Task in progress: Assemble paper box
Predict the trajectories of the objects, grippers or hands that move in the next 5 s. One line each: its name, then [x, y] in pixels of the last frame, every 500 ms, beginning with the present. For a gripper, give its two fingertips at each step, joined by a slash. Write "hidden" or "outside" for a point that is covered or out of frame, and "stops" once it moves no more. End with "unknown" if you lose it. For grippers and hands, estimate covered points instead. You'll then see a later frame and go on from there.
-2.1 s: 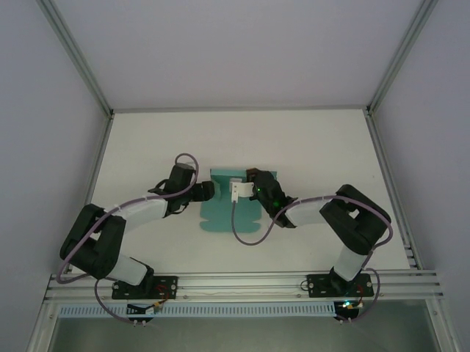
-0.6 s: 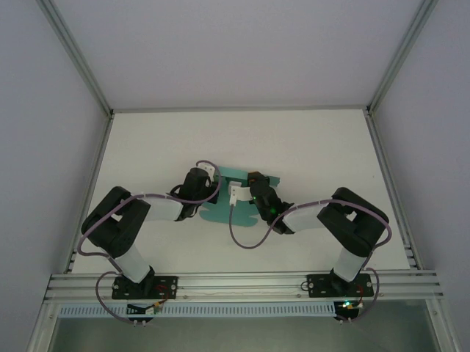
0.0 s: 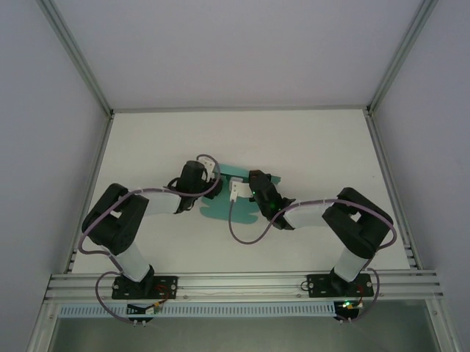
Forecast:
teal paper box: [235, 193] [236, 189] [238, 187] [238, 188] [237, 191] [235, 195] [236, 190] [237, 188] [238, 187] [239, 183] [241, 180]
robot's left gripper: [209, 174]/[220, 179] [217, 168]/[226, 175] [223, 168]/[226, 169] [214, 162]/[226, 169] [201, 173]/[217, 181] [164, 189]/[191, 187] [176, 190]/[198, 189] [198, 183]/[215, 187] [215, 174]/[222, 176] [216, 170]/[217, 170] [216, 169]/[217, 169]
robot's right gripper: [253, 172]/[253, 172] [254, 172]/[254, 172] [257, 170]/[257, 170] [258, 170]/[258, 170] [258, 182]/[258, 181] [250, 167]/[250, 167] [244, 156]/[244, 155] [243, 158]/[243, 158] [248, 157]/[248, 156] [252, 156]/[252, 156] [250, 162]/[250, 153]

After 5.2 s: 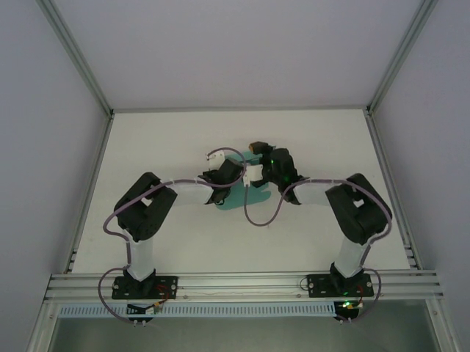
teal paper box: [242, 178] [244, 171] [246, 175] [248, 175] [248, 173] [242, 174] [237, 176] [236, 173] [235, 180] [236, 186] [237, 190]
robot's left gripper: [217, 167]/[218, 167] [213, 157]/[214, 157] [228, 163]/[229, 164] [232, 161]/[233, 161] [230, 158]/[231, 158] [226, 161]/[228, 161] [225, 160]/[230, 159] [225, 157]/[225, 157] [216, 164]/[216, 164] [222, 173]/[222, 173] [223, 175]/[223, 175]
robot's right gripper: [251, 168]/[252, 145] [263, 156]/[279, 130] [273, 158]/[289, 142] [277, 158]/[277, 158] [275, 156]/[275, 156] [271, 159]/[271, 159] [264, 168]/[264, 168] [263, 170]/[266, 165] [270, 167]/[287, 144] [250, 166]/[254, 150] [248, 161]/[248, 160]

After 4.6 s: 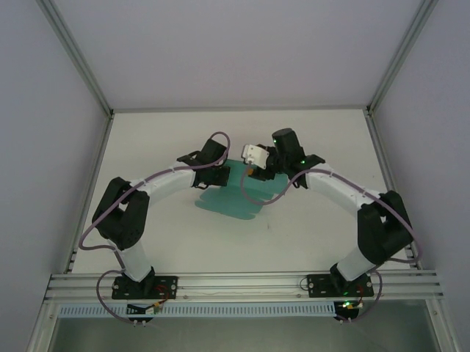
teal paper box: [236, 187] [237, 191] [239, 195] [240, 194] [239, 197] [238, 200] [238, 200] [238, 201] [238, 198] [239, 197] [236, 193]
robot's left gripper: [223, 173]/[223, 173] [222, 175]/[223, 175] [216, 178]/[224, 179] [222, 174]/[226, 175] [222, 172]/[223, 172] [216, 172]/[224, 173] [221, 175]/[223, 175] [221, 175]/[224, 175] [212, 170]/[227, 172] [218, 170]/[225, 171] [221, 169]/[222, 169]
robot's right gripper: [249, 167]/[253, 152] [247, 161]/[248, 160] [248, 166]/[248, 166] [248, 167]/[248, 166] [248, 166]/[248, 166] [248, 167]/[248, 167] [248, 167]/[248, 167] [248, 167]/[249, 166] [249, 169]/[250, 168] [249, 169]/[249, 169] [246, 174]/[252, 157]

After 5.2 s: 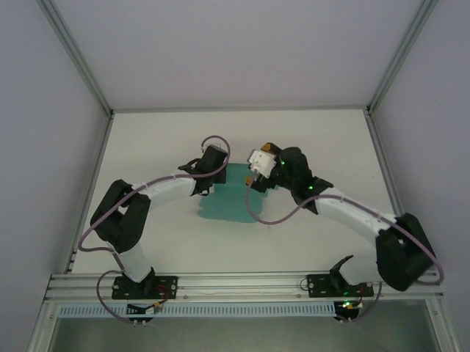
teal paper box: [234, 191] [231, 189] [230, 189] [229, 188] [234, 183] [235, 174] [236, 175] [237, 174] [236, 178] [235, 180] [234, 182]
robot's left gripper: [215, 166]/[216, 166] [209, 164]/[210, 164] [208, 165]/[209, 165] [208, 166]/[209, 166] [212, 161]/[213, 161] [210, 149]/[211, 149] [210, 150]/[211, 150] [211, 149]/[212, 149] [212, 152]/[213, 152] [211, 151]/[211, 151] [212, 155]/[213, 155]
robot's right gripper: [249, 173]/[263, 148] [267, 146]/[291, 131] [254, 168]/[274, 154] [242, 165]/[264, 153] [254, 163]/[280, 154] [280, 177]/[306, 175] [274, 177]/[299, 174] [271, 174]/[295, 167] [278, 181]/[302, 175] [272, 173]/[296, 167] [255, 171]/[278, 163]

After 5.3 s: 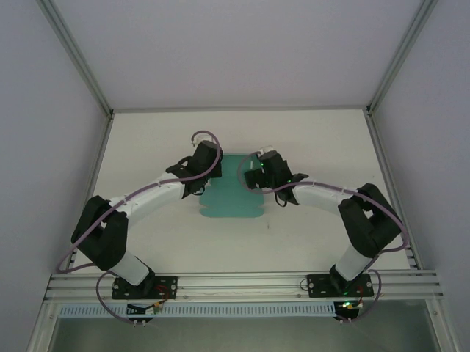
teal paper box: [234, 183] [237, 186] [240, 192] [241, 192] [241, 192] [242, 191] [242, 187] [239, 176] [237, 174] stops
robot's left gripper: [211, 158]/[212, 158] [214, 158]/[215, 158] [221, 165]/[222, 166] [224, 164]/[225, 164] [223, 170]/[227, 170] [226, 169]/[227, 169] [223, 168]/[224, 168] [215, 155]/[216, 155] stops
robot's right gripper: [251, 172]/[275, 165] [262, 171]/[287, 164] [267, 161]/[293, 155] [247, 163]/[269, 156] [246, 166]/[268, 160] [246, 166]/[268, 160] [251, 161]/[275, 156] [295, 146]/[322, 148] [283, 154]/[303, 154] [261, 166]/[272, 160] [256, 171]/[268, 163]

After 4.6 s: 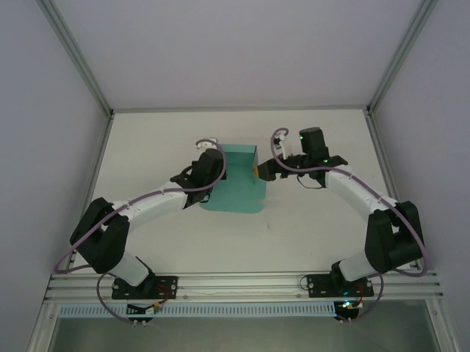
teal paper box: [234, 177] [235, 175] [236, 173] [239, 175] [241, 173] [242, 172] [240, 174] [239, 176] [239, 188] [239, 192] [239, 193]
robot's left gripper: [214, 156]/[215, 156] [212, 156]/[213, 156] [210, 157]/[211, 157] [213, 161]/[214, 161] [213, 158]/[214, 158] [218, 156]/[219, 156] [218, 155]/[219, 155] [219, 156]/[220, 156] [221, 167]/[222, 168] [221, 173]/[222, 173] [221, 174]/[222, 174]
robot's right gripper: [254, 169]/[265, 162] [257, 172]/[268, 163] [267, 156]/[268, 156] [274, 152]/[274, 152] [269, 157]/[278, 155] [301, 149]/[327, 150] [278, 162]/[291, 157] [258, 172]/[267, 165] [256, 177]/[268, 169] [293, 162]/[314, 161] [284, 178]/[302, 178]

